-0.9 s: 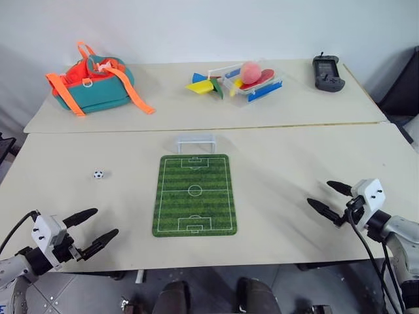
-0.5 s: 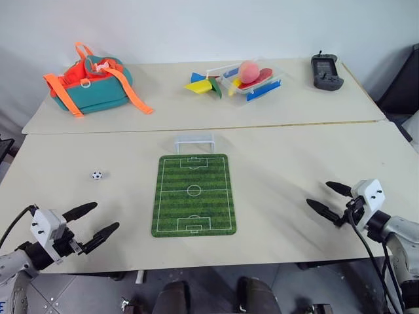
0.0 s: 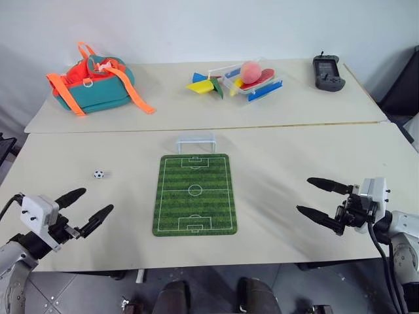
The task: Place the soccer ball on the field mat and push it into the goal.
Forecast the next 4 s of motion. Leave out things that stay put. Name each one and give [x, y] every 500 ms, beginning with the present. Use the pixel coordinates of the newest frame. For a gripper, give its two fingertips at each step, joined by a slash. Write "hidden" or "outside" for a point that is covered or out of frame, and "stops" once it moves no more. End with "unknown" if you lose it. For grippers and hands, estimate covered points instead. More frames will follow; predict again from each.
small soccer ball: [98, 175] [98, 175] [98, 175] [111, 184] [142, 198] [173, 212] [191, 222] stops
left gripper: [86, 190]/[113, 206] [75, 171]/[105, 173] [96, 167]/[120, 173] [115, 179]/[123, 183] [147, 193]/[154, 200] [180, 207]/[184, 217] [201, 215]/[204, 231] [202, 204]/[207, 232] [194, 212]/[196, 235]
right gripper: [307, 179]/[297, 207] [310, 185]/[299, 211] [319, 188]/[308, 214] [325, 187]/[314, 214] [320, 195]/[310, 224] [315, 204]/[307, 235] [313, 207]/[305, 240] [313, 204]/[305, 236] [314, 202]/[305, 234]

